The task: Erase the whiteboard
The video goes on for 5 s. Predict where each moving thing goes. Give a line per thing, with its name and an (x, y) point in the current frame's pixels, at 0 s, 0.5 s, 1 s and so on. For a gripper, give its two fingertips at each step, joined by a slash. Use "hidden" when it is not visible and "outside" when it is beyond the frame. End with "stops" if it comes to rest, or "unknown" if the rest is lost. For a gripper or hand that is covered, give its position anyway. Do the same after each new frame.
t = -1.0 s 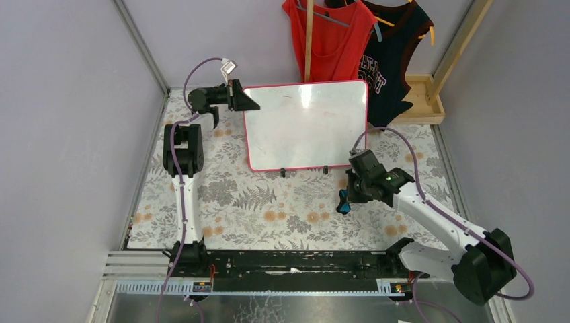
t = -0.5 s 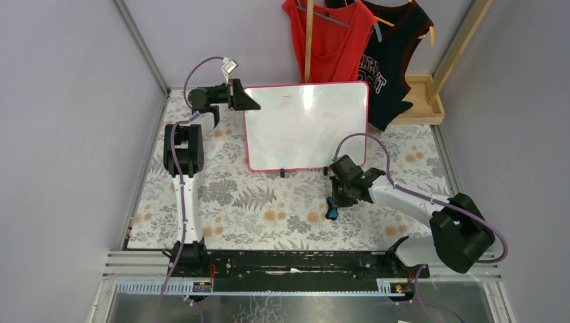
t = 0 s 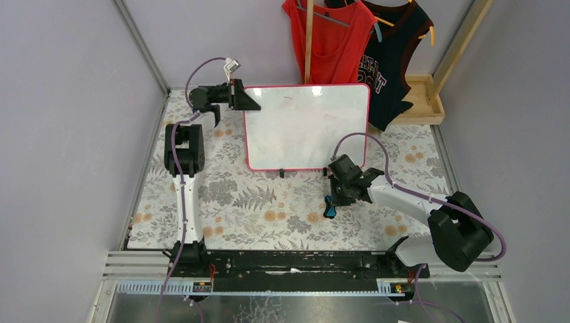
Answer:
blue and black eraser: (330, 207) (329, 207) (329, 206) (328, 207) (328, 208) (329, 209) (332, 204) (327, 209) (320, 218) stops
left gripper: (261, 108)/(258, 111) (261, 109)/(258, 111) (257, 102)/(254, 105) (254, 91)/(251, 94) (238, 81)/(236, 85) (242, 109)/(239, 112) (220, 139)/(215, 140) (219, 155)/(214, 157) (223, 159)/(220, 165) stops
right gripper: (335, 206)/(328, 202) (334, 206)/(327, 202) (333, 206)/(326, 202) (333, 206)/(326, 202) (333, 208)/(326, 202) (334, 209)/(328, 203) (337, 205)/(330, 199) (333, 212)/(328, 206) (326, 220)/(319, 214) (323, 223)/(316, 217) (326, 221)/(319, 214)

